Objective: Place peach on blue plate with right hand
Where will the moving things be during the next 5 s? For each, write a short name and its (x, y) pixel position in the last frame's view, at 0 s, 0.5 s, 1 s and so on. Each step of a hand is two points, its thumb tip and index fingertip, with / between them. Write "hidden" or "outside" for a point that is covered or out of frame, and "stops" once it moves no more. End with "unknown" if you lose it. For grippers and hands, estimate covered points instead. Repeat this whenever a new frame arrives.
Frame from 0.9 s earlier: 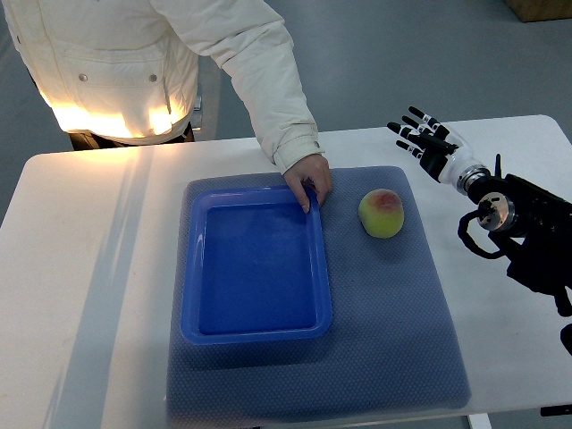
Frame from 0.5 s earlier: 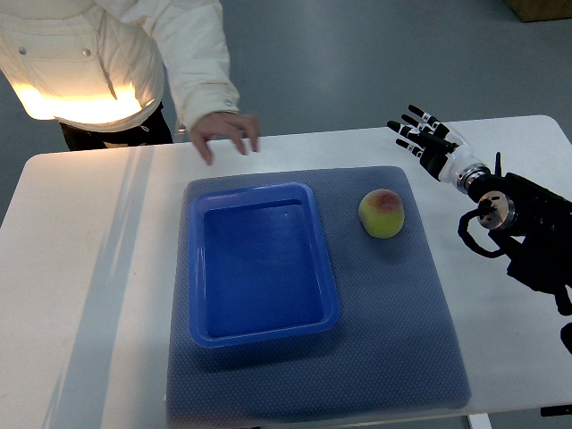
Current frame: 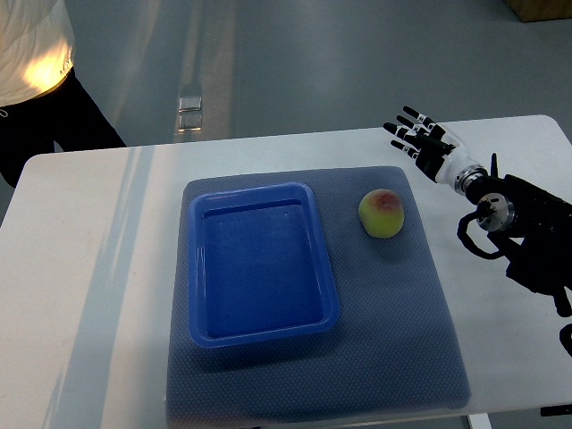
yellow-red peach: (382, 214) (382, 214) (382, 214) (382, 214) (382, 214) (382, 214) (382, 214) (382, 214) (382, 214) (381, 212) (318, 188)
black and white robot hand: (385, 126)/(391, 142) (388, 124)/(395, 140) (388, 124)/(395, 140) (388, 120)/(395, 134) (380, 123)/(387, 129) (366, 158)/(370, 138) (367, 220)/(334, 167) (381, 237)/(335, 189) (392, 239)/(346, 195) (393, 237)/(355, 198) (331, 214)/(292, 174)

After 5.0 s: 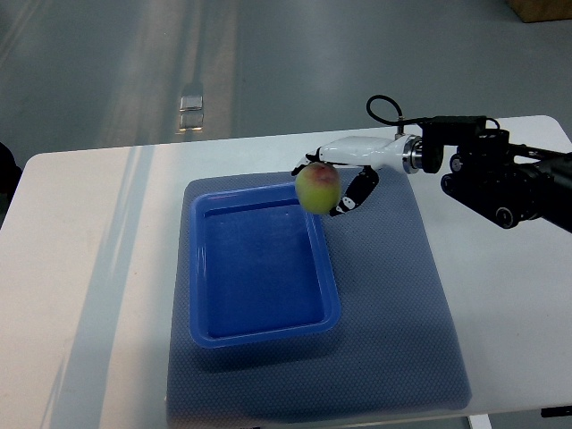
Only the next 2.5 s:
yellow-red peach: (318, 188) (287, 209) (268, 224) stops
black and white robot hand: (332, 214)/(292, 174) (302, 234)/(262, 196) (285, 243)/(240, 202) (304, 208)/(260, 156) (351, 141)/(345, 88) (400, 93)/(417, 105)

